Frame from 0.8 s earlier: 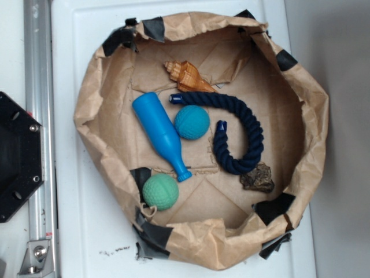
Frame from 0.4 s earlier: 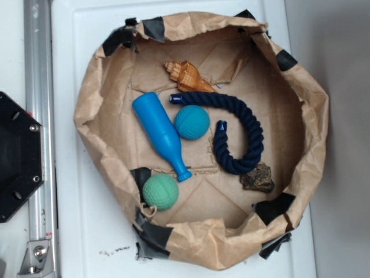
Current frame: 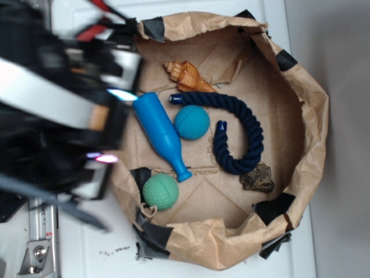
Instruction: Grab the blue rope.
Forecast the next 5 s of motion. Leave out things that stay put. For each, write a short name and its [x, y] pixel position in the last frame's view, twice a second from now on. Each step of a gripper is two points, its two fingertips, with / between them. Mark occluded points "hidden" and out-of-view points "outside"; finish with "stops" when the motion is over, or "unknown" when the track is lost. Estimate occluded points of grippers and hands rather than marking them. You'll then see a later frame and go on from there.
dark blue rope: [231, 128] [231, 128] [231, 128] [231, 128] [231, 128] [231, 128] [231, 128] [231, 128] [231, 128] [236, 125] [241, 120]
black robot gripper: [99, 183]/[131, 69] [142, 169]/[166, 70] [185, 156]/[202, 71] [227, 142]/[238, 72] [223, 153]/[236, 81] [213, 168]/[229, 90] [222, 172]/[234, 94] [231, 176]/[239, 98] [240, 182]/[247, 112] [243, 176]/[247, 135] [234, 164]/[237, 148]

